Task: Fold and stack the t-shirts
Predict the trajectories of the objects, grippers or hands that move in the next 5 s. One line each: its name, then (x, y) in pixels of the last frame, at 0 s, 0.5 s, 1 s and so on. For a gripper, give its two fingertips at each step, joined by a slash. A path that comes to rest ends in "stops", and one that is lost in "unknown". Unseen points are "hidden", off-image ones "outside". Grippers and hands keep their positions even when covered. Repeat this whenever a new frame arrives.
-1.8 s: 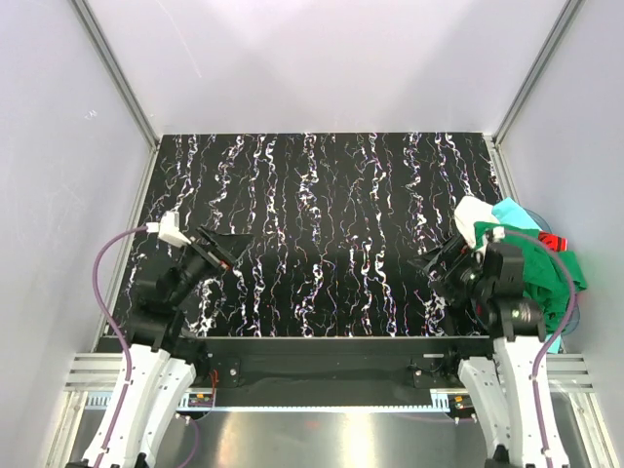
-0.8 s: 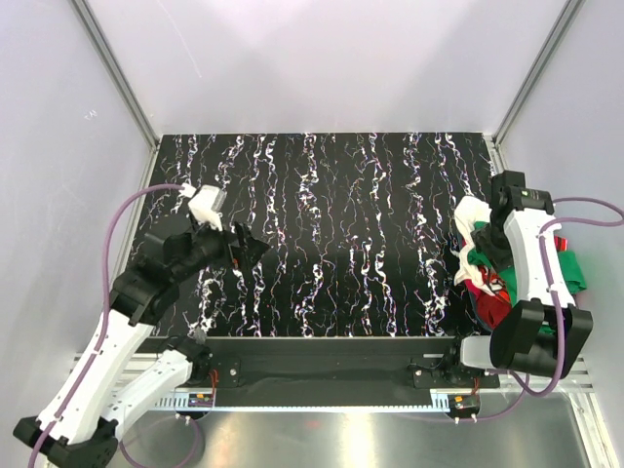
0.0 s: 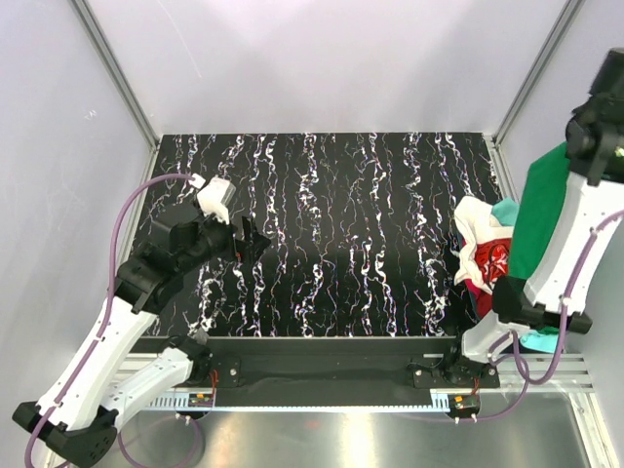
green t-shirt: (548, 222) (420, 200) (363, 208) (340, 218) stops
robot's left gripper: (238, 230)/(269, 240) (229, 219)/(262, 225) (214, 225)/(250, 224) (268, 217)/(298, 218) (284, 210)/(306, 209) (290, 210)/(309, 209) (293, 209)/(306, 209) (295, 209)/(302, 209) (296, 210)/(300, 210) (296, 208)/(300, 208) (292, 202)/(292, 202)
robot's right gripper: (605, 111)/(605, 111) (399, 52)/(399, 52) (347, 233)/(368, 243) (404, 205)/(420, 217) (397, 181)/(410, 194) (376, 171)/(383, 181) (378, 164)/(387, 174) (383, 167)/(392, 177) (384, 170)/(393, 177) (384, 173)/(389, 178) (388, 167)/(388, 167)

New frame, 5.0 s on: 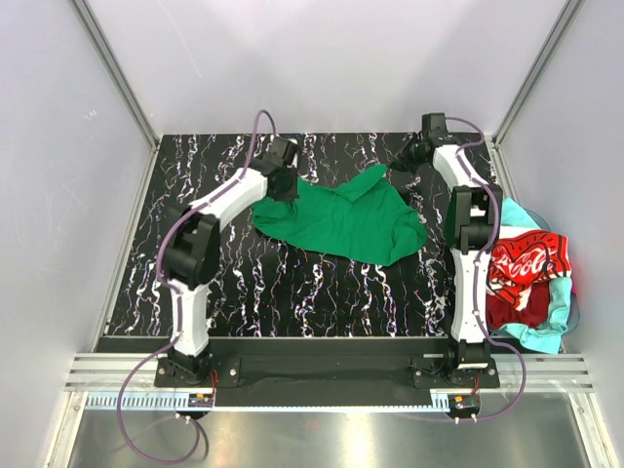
green t-shirt: (340, 216) (343, 216) (346, 215) (349, 215) (331, 262) (317, 244) (314, 238) (313, 241) (313, 249) (313, 253) (313, 254)
robot's left gripper: (290, 199)/(290, 199) (219, 142)/(219, 142) (146, 126)/(146, 126) (51, 171)/(51, 171) (174, 155)/(174, 155) (209, 181)/(209, 181) (210, 166)/(210, 166) (202, 173)/(202, 173) (201, 189)/(201, 189) (203, 198)/(203, 198) (192, 225)/(214, 213)
robot's right gripper: (389, 165)/(389, 165) (436, 64)/(436, 64) (497, 26)/(497, 26) (614, 64)/(614, 64) (445, 86)/(445, 86) (396, 147)/(396, 147) (395, 141)/(395, 141) (400, 158)/(400, 158) (403, 186)/(403, 186) (407, 198)/(407, 198) (408, 212)/(408, 212)

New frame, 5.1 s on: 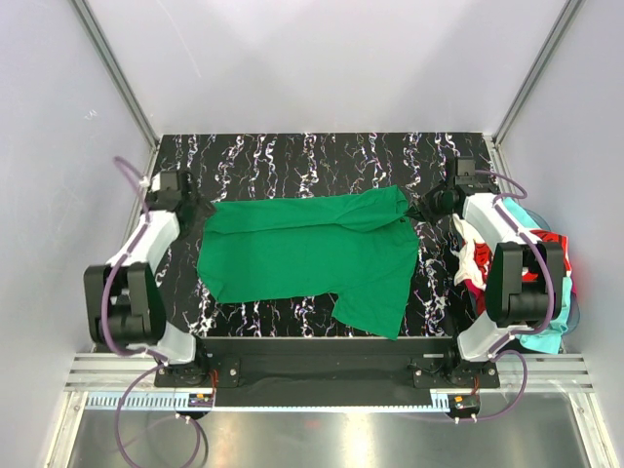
green t-shirt: (313, 254) (313, 254) (313, 254) (313, 254) (313, 250) (315, 240) (315, 241) (313, 249) stops
robot's left gripper: (192, 231)/(210, 214) (210, 236)/(211, 224) (205, 235)/(204, 225) (208, 233)/(207, 229) (201, 184)/(201, 184) (215, 186)/(215, 186) (215, 178)/(215, 178) (211, 197)/(211, 197) (211, 219)/(211, 219) stops
robot's right gripper: (407, 213)/(407, 213) (404, 213)/(404, 213) (403, 213)/(403, 213) (403, 210)/(403, 210) (402, 168)/(402, 168) (393, 132)/(393, 132) (392, 143)/(392, 143) (397, 176)/(397, 176) (398, 203)/(398, 203) (399, 214)/(399, 214) (400, 216)/(400, 216)

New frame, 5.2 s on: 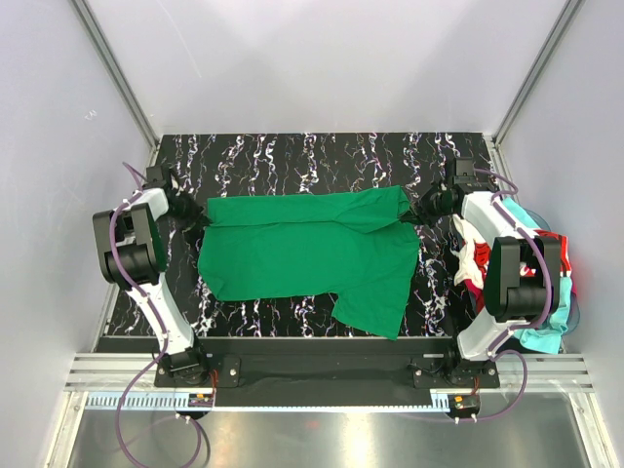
green t-shirt: (313, 254) (312, 254) (310, 254) (310, 254) (310, 254) (315, 250) (322, 244) (326, 241) stops
robot's left gripper: (211, 223)/(211, 223) (204, 227)/(210, 221) (198, 212)/(203, 206) (220, 215)/(223, 211) (221, 215)/(224, 212) (222, 213)/(224, 210) (214, 200)/(221, 193) (218, 216)/(223, 211) (211, 224)/(219, 217) (235, 233)/(246, 226) (231, 245)/(243, 239)
robot's right gripper: (400, 217)/(400, 217) (398, 242)/(401, 246) (397, 183)/(408, 192) (391, 182)/(401, 191) (390, 185)/(395, 189) (411, 193)/(411, 193) (410, 168)/(412, 171) (412, 176)/(423, 186) (390, 221)/(401, 229) (367, 235)/(382, 247) (368, 217)/(380, 229)

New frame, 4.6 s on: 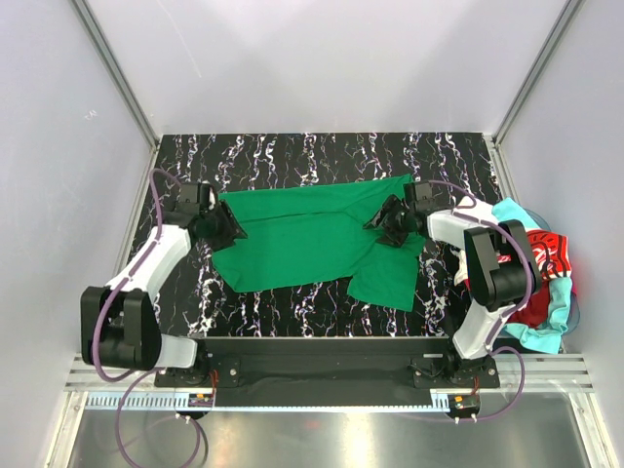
robot's left gripper: (235, 243)/(246, 236) (231, 246)/(243, 239) (237, 253)/(246, 248) stops
robot's right gripper: (365, 227)/(378, 239) (371, 223)/(384, 235) (385, 255)/(394, 262) (407, 287)/(409, 290) (379, 232)/(396, 245) (372, 213)/(382, 222) (381, 193)/(382, 195) (376, 171)/(385, 183) (366, 189)/(377, 198) (362, 191)/(371, 199) (354, 188)/(361, 195)

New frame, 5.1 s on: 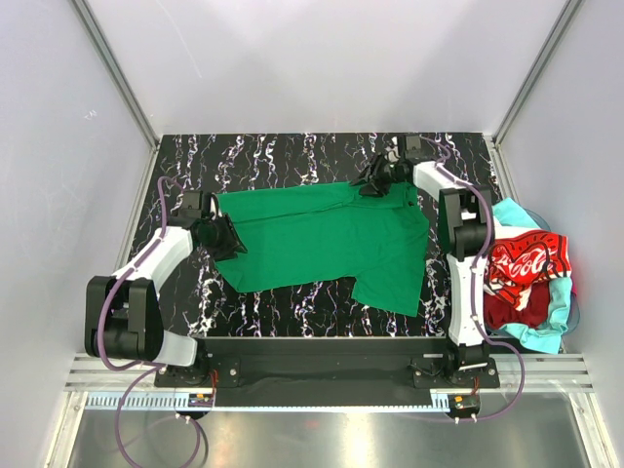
robot's left gripper: (238, 256)/(246, 251) (239, 254)/(248, 249) (241, 253)/(250, 247) (250, 246)/(264, 238) (281, 217)/(291, 213) (315, 184)/(325, 183) (320, 171)/(331, 170) (320, 172)/(331, 170) (329, 164)/(345, 162) (335, 172)/(348, 171) (336, 169)/(344, 168)
robot's right gripper: (350, 185)/(357, 193) (340, 175)/(350, 185) (335, 158)/(342, 171) (334, 160)/(346, 175) (358, 167)/(368, 171) (358, 166)/(369, 169) (360, 166)/(372, 166) (355, 170)/(360, 169) (362, 170)/(363, 170) stops

